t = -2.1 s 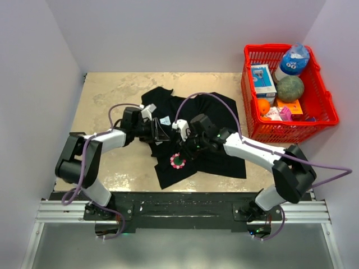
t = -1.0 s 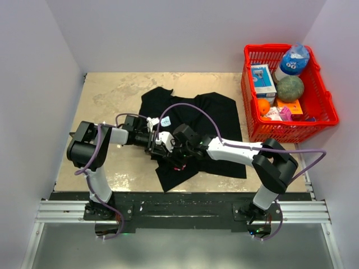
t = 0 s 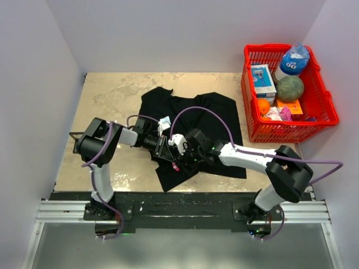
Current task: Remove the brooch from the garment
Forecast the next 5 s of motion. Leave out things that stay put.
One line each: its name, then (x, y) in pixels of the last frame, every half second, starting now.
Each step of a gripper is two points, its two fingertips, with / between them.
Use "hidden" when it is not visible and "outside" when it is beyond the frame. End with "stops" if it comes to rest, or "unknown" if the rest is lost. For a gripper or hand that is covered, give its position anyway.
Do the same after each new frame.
pink and green flower brooch: (179, 164) (180, 165) (181, 165) (180, 164) (176, 166) (175, 154) (176, 151) (178, 145) (180, 138) (181, 131) (179, 125)
robot's left gripper: (174, 161)/(175, 160) (175, 161)/(175, 161) (168, 155)/(169, 155) (168, 156)/(169, 156) (169, 157)/(171, 159) (168, 159)/(164, 165) (169, 146)/(165, 153) (163, 102)/(167, 114) (175, 125)/(178, 140) (177, 131)/(178, 136) (180, 131)/(180, 131)
robot's right gripper: (180, 172)/(185, 163) (179, 172)/(185, 160) (178, 169)/(185, 157) (177, 165)/(181, 158) (172, 169)/(173, 166) (171, 156)/(171, 153) (172, 153)/(172, 150) (175, 135)/(175, 132) (177, 135)/(177, 132) (177, 136)/(177, 132) (177, 138)/(177, 127)

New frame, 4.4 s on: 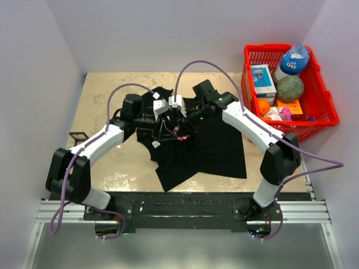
pink and green flower brooch: (182, 132) (179, 126) (177, 119) hidden hidden hidden hidden hidden hidden (178, 104) hidden
robot's left gripper: (177, 130)/(178, 137) (179, 132)/(179, 132) (172, 122)/(172, 122) (172, 114)/(172, 114) (172, 113)/(172, 113) stops
robot's right gripper: (177, 135)/(177, 132) (177, 137)/(177, 130) (187, 122)/(195, 101) (174, 124)/(177, 111) (172, 113)/(175, 103) (172, 113)/(176, 101) (170, 112)/(172, 103) (170, 110)/(172, 102) (169, 108)/(171, 101) (172, 105)/(172, 101) (172, 104)/(172, 101)

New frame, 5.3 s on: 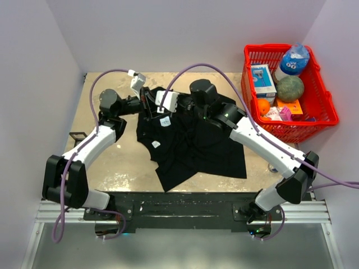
pink and green flower brooch: hidden (175, 108) (176, 109) (177, 110) (178, 112) (179, 114) (180, 116) (181, 118) (183, 119) (184, 119) (185, 122)
robot's left gripper: (173, 108)/(173, 108) (170, 108)/(170, 108) (168, 108)/(168, 108) (169, 109)/(169, 109) (173, 113)/(173, 113) (174, 115)/(174, 115) (174, 117)/(174, 118) (174, 118)/(174, 118) (176, 120)/(176, 120) (177, 119)/(177, 119) (179, 119)/(179, 119)
robot's right gripper: (172, 100)/(172, 99) (177, 105)/(178, 103) (181, 92)/(185, 85) (190, 100)/(194, 91) (184, 112)/(183, 104) (185, 115)/(184, 111) (187, 113)/(186, 110) (186, 114)/(186, 114) (190, 115)/(190, 115) (192, 114)/(192, 114) (194, 121)/(194, 121)

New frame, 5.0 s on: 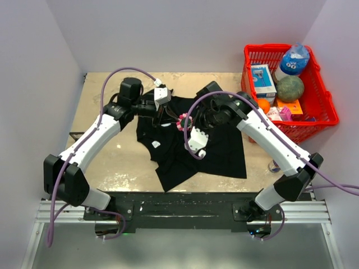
pink and green flower brooch: (185, 122) (183, 118) (180, 123) (177, 142) (177, 149) stops
robot's left gripper: (179, 119)/(179, 119) (178, 118)/(178, 118) (175, 125)/(175, 125) (171, 152)/(171, 152) stops
robot's right gripper: (194, 121)/(194, 121) (202, 125)/(195, 120) (199, 114)/(201, 106) (197, 147)/(197, 147) (183, 140)/(183, 140) (180, 130)/(180, 130) (178, 137)/(178, 137) (181, 135)/(181, 135) (181, 138)/(181, 138) (179, 141)/(179, 141) (173, 143)/(173, 143)

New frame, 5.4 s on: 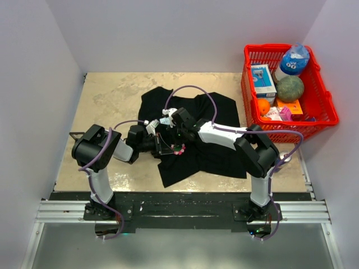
robot's left gripper: (173, 151)/(173, 151) (173, 151)/(173, 151) (173, 151)/(173, 151) (173, 150)/(173, 150) (173, 150)/(173, 150) (172, 150)/(172, 150) (172, 150)/(174, 150) (169, 149)/(173, 148) (159, 147)/(163, 146) (164, 148)/(167, 147) (168, 149)/(169, 148)
robot's right gripper: (173, 143)/(173, 143) (172, 146)/(172, 146) (172, 146)/(172, 146) (183, 122)/(183, 122) (174, 151)/(175, 148) (177, 151)/(178, 148) (175, 147)/(177, 141) (173, 151)/(174, 145) (173, 148)/(174, 144) stops

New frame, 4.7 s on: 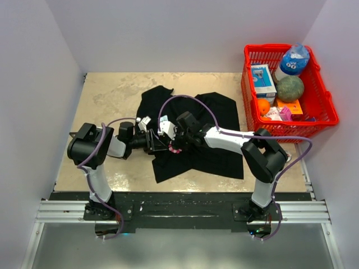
robot's right gripper: (175, 147)/(177, 142) (174, 148)/(175, 142) (174, 146)/(174, 144) (174, 145)/(174, 145) (175, 144)/(175, 143) (182, 139)/(183, 133) (178, 148)/(180, 140) (174, 147)/(175, 141) (177, 148)/(177, 142) stops

